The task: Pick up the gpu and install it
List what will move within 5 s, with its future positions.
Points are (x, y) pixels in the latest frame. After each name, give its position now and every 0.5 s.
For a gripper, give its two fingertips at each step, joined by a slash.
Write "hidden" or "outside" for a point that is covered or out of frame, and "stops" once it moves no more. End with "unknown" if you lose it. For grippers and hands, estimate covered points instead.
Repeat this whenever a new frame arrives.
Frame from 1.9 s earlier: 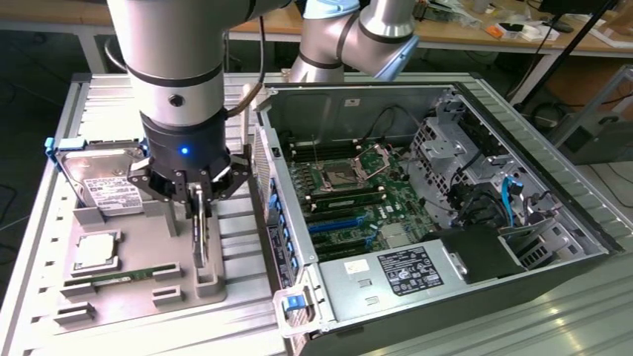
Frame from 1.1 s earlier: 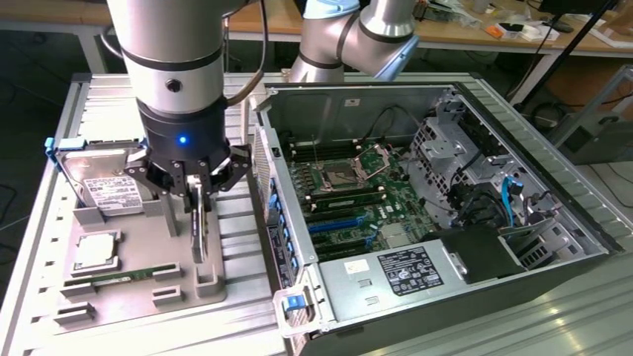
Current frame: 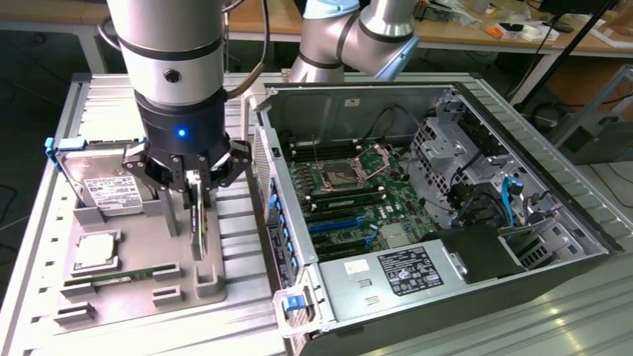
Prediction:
graphics card: (199, 217) (198, 214) (198, 213) (198, 211) (197, 209) (197, 207) (197, 205) (196, 204) (196, 203) stops
black Robotiq gripper: (187, 209)/(209, 207) (186, 207)/(208, 205) (186, 205)/(208, 203) (186, 203)/(208, 201) (185, 202)/(207, 200) (185, 200)/(207, 198) (185, 199)/(207, 197) (184, 197)/(207, 195) (184, 196)/(206, 194) stops

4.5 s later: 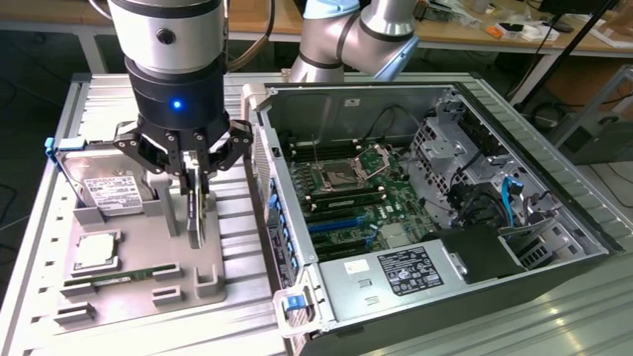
graphics card: (196, 201) (196, 199) (195, 197) (195, 195) (195, 194) (194, 192) (194, 191) (194, 189) stops
black Robotiq gripper: (184, 194)/(206, 192) (183, 192)/(205, 190) (183, 191)/(205, 189) (182, 189)/(205, 187) (182, 188)/(205, 186) (182, 186)/(205, 184) (182, 184)/(205, 183) (181, 183)/(205, 182) stops

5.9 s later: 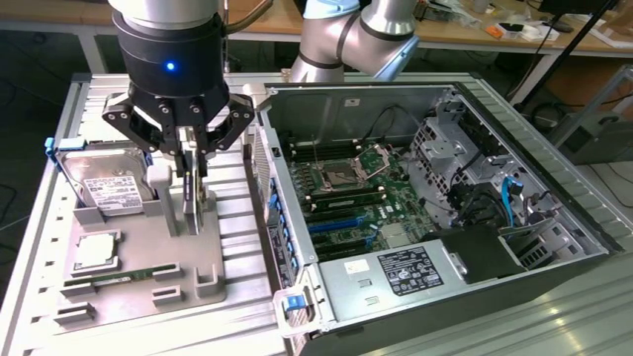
graphics card: (192, 182) (192, 181) (192, 180) (192, 179) (191, 178) (191, 177) (191, 175) (191, 173) (191, 171) stops
black Robotiq gripper: (180, 176)/(204, 175) (179, 175)/(204, 174) (179, 175)/(204, 174) (179, 174)/(203, 173) (178, 173)/(203, 172) (178, 172)/(203, 171) (178, 170)/(203, 169) (178, 168)/(203, 167) (178, 167)/(203, 166) stops

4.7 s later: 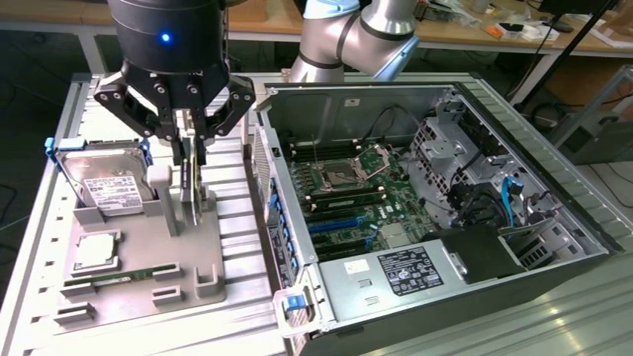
graphics card: (190, 168) (190, 166) (190, 164) (189, 162) (189, 160) (189, 159) (189, 157) (188, 155) stops
black Robotiq gripper: (177, 164)/(202, 163) (176, 162)/(202, 161) (176, 161)/(202, 160) (176, 159)/(201, 158) (176, 157)/(201, 156) (175, 156)/(201, 155) (175, 154)/(200, 153) (174, 152)/(200, 152) stops

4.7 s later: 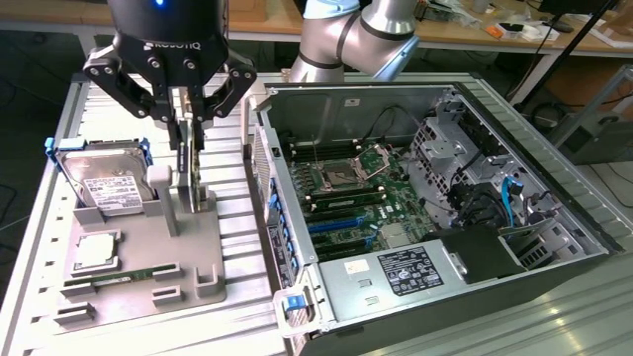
graphics card: (188, 151) (187, 150) (187, 148) (187, 146) (186, 143) (186, 142) (187, 142) (189, 141) (194, 140) (198, 140) (202, 139)
black Robotiq gripper: (174, 148)/(200, 148) (173, 147)/(200, 147) (173, 145)/(200, 145) (172, 143)/(200, 143) (172, 141)/(199, 140) (172, 140)/(199, 139) (173, 140)/(200, 139) (175, 138)/(202, 138) (180, 138)/(206, 138) (184, 138)/(210, 138) (188, 137)/(214, 137)

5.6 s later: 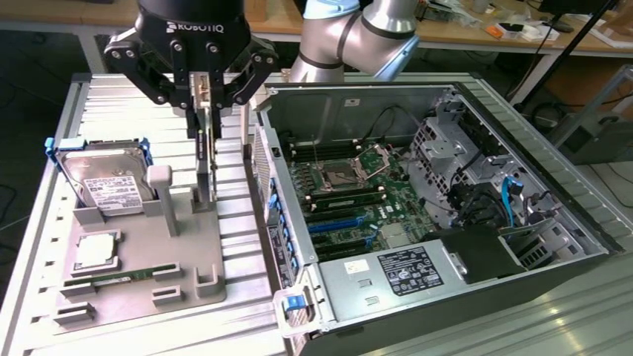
graphics card: (206, 139) (212, 139) (218, 138) (225, 137) (233, 137) (240, 136) (247, 136) (253, 136) (259, 136) (264, 136) (270, 136)
black Robotiq gripper: (192, 137)/(218, 136) (198, 137)/(224, 136) (204, 137)/(230, 136) (210, 136)/(236, 135) (218, 135)/(244, 135) (225, 135)/(250, 134) (231, 135)/(256, 134) (238, 134)/(263, 133) (244, 134)/(269, 132) (251, 134)/(275, 132) (257, 134)/(281, 131)

